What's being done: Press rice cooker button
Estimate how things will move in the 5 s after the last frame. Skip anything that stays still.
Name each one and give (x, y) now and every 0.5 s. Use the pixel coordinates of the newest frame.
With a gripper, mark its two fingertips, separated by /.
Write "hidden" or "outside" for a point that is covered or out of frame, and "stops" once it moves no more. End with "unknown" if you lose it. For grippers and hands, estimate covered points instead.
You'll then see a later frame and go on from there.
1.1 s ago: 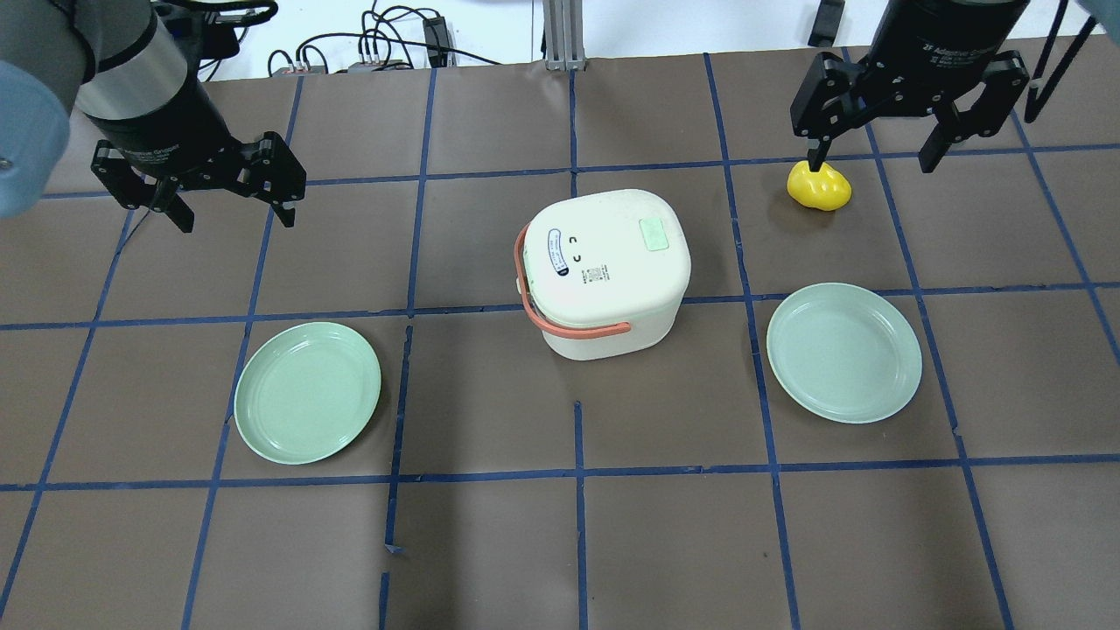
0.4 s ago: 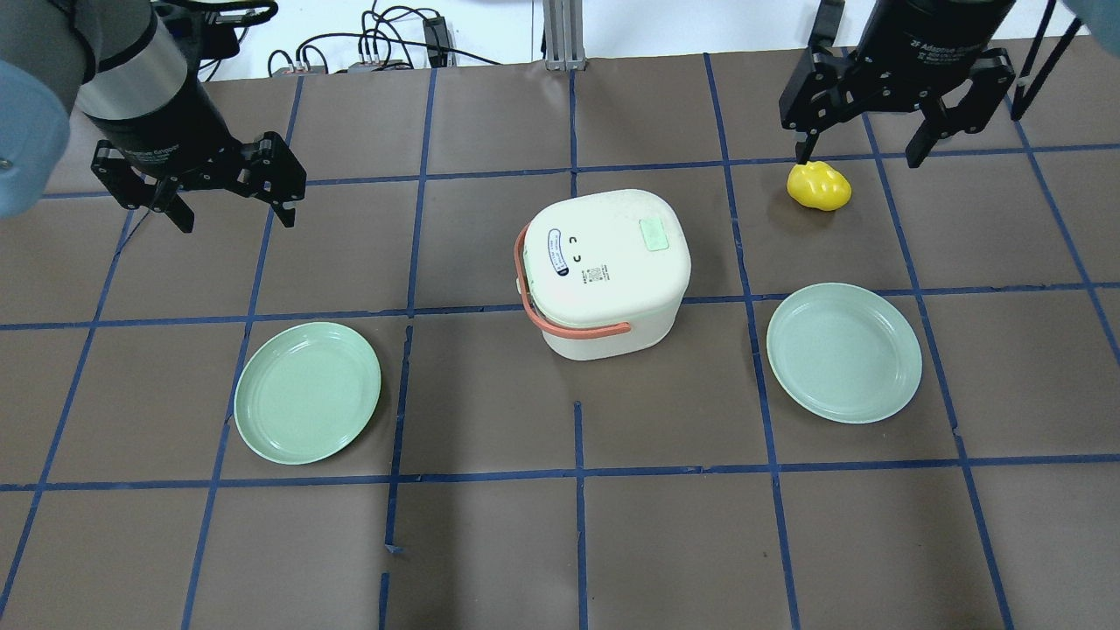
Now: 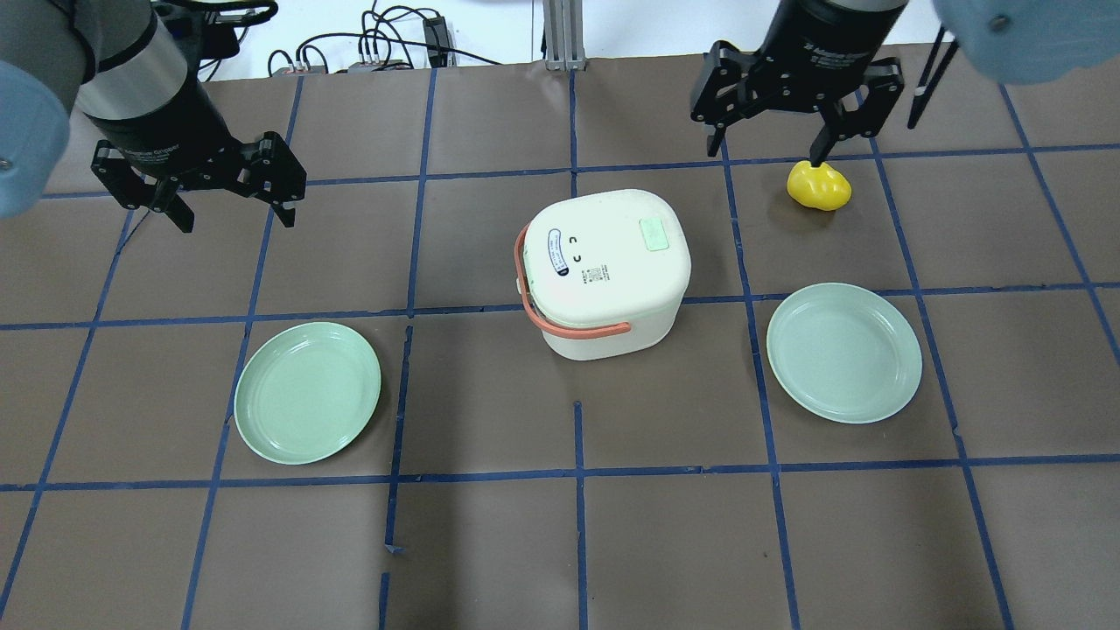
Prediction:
white rice cooker lid: (605, 254) (605, 254) (605, 254) (605, 254) (605, 254) (605, 254) (605, 254) (605, 253) (595, 246) (540, 225) (531, 220)
robot's right gripper: (721, 149)/(815, 159) (654, 175)/(719, 180) (663, 196)/(665, 196) (661, 207)/(662, 207) (658, 213)/(659, 214) (657, 220)/(659, 220) (656, 223)/(658, 223) (655, 225)/(658, 226) (652, 215)/(659, 216) (660, 138)/(700, 141) (736, 106)/(827, 99)

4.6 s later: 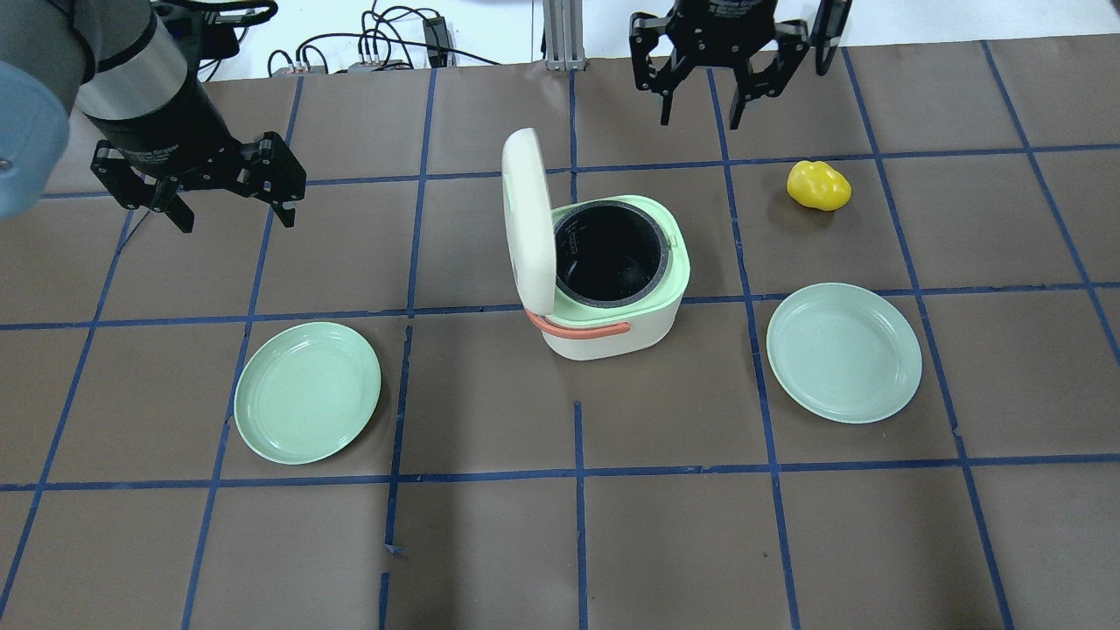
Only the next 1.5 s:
robot's right gripper: (671, 120)/(728, 123) (746, 113)/(837, 106) (762, 145)/(851, 134) (777, 158)/(866, 146)

